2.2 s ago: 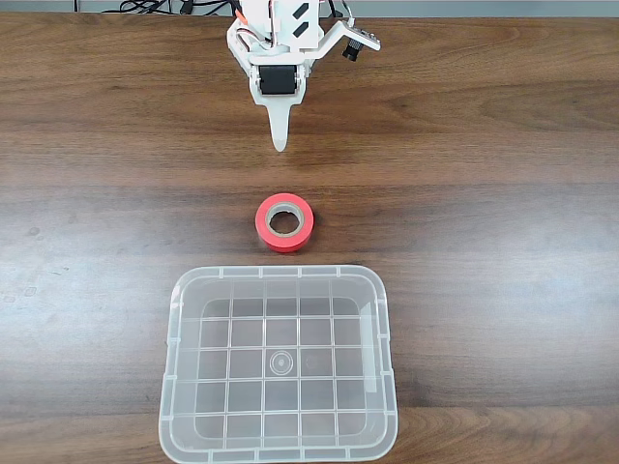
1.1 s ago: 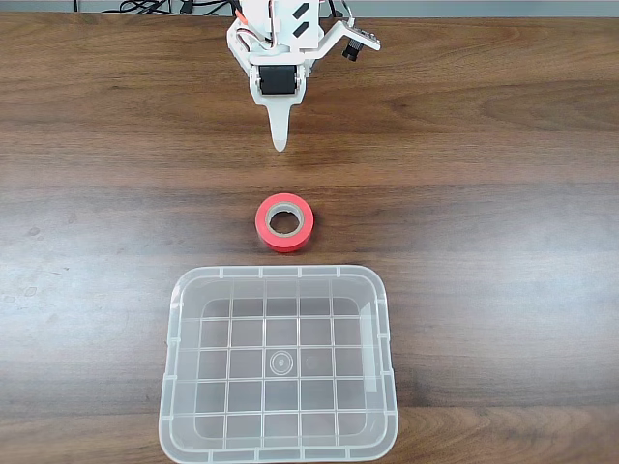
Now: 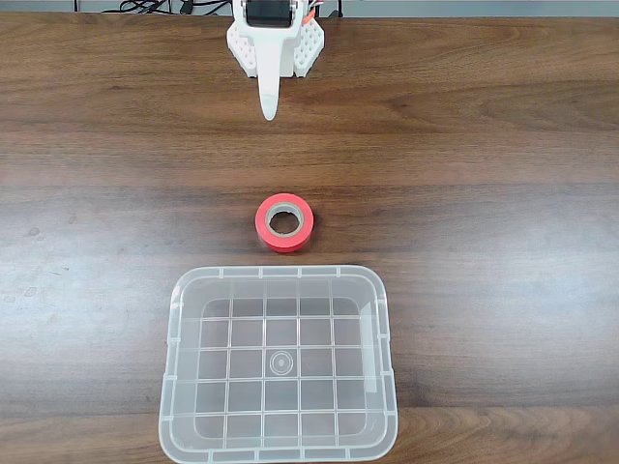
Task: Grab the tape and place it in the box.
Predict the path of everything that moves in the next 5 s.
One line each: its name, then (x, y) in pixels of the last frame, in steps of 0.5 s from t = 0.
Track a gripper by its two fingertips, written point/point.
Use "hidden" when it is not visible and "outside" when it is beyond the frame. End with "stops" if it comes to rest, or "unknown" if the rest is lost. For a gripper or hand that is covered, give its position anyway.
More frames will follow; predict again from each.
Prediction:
red tape roll: (284, 222) (284, 222) (284, 222) (284, 222) (284, 220) (280, 210) (279, 204) (278, 181) (277, 201) (278, 259) (280, 316)
gripper: (268, 123)/(268, 123) (268, 150)/(268, 150) (271, 191)/(271, 191) (278, 199)/(279, 214) (278, 195)/(281, 215) (279, 193)/(279, 198) (278, 190)/(279, 196) (276, 162)/(277, 167) (275, 164)/(276, 168) (279, 297)/(279, 303) (285, 319)/(286, 336)

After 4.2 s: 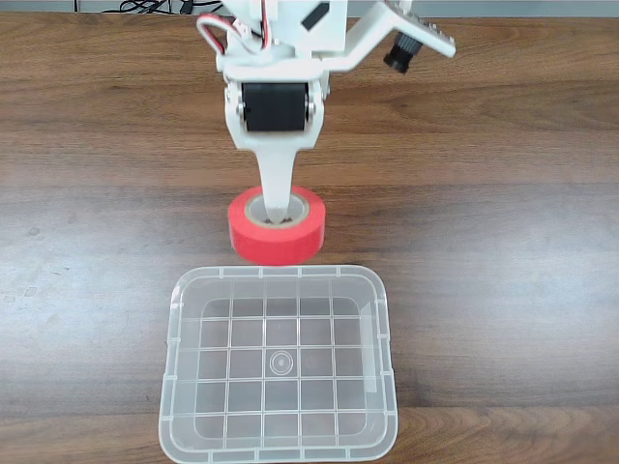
red tape roll: (277, 224) (279, 281) (281, 339) (282, 361) stops
gripper: (276, 212)/(277, 217) (284, 317)/(285, 324) (285, 322)/(287, 346) (285, 321)/(287, 346) (283, 252)/(283, 252) (279, 111)/(279, 111) (278, 100)/(278, 100) (280, 154)/(280, 154) (284, 159)/(284, 159) stops

